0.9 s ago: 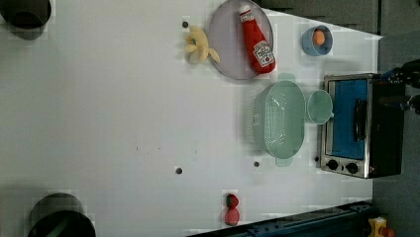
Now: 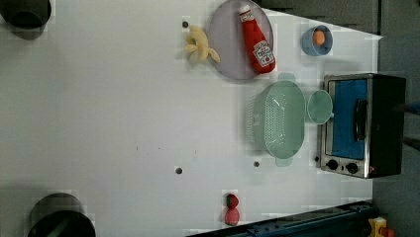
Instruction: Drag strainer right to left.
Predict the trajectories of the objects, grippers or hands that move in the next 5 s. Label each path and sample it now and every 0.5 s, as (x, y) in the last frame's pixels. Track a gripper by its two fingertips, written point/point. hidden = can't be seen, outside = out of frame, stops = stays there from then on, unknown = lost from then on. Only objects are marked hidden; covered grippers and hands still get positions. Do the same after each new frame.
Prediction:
green oval strainer: (279, 120) (279, 120) (279, 120) (276, 122) (269, 118) (256, 122) (250, 122) (239, 128) (228, 133) (215, 131) (195, 127)
black robot gripper: (400, 107)/(403, 139) (345, 108)/(346, 139) (289, 108)/(289, 138) (263, 111)/(263, 140) (255, 108)/(256, 138) (244, 113)/(244, 144) (237, 112)/(237, 145) (224, 116)/(225, 150) (211, 120)/(211, 155) (196, 114)/(195, 150) (173, 110)/(173, 147)

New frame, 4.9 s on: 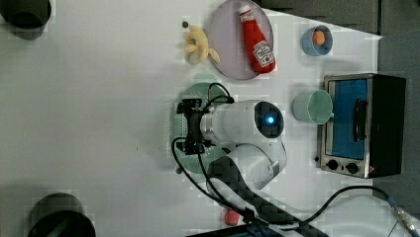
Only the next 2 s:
green oval strainer: (200, 126) (180, 130) (165, 133) (160, 134) (160, 134)
black robot gripper: (179, 109)/(178, 146) (155, 113)/(156, 151) (138, 118)/(140, 155) (167, 115)/(175, 149) (207, 106)/(219, 139)

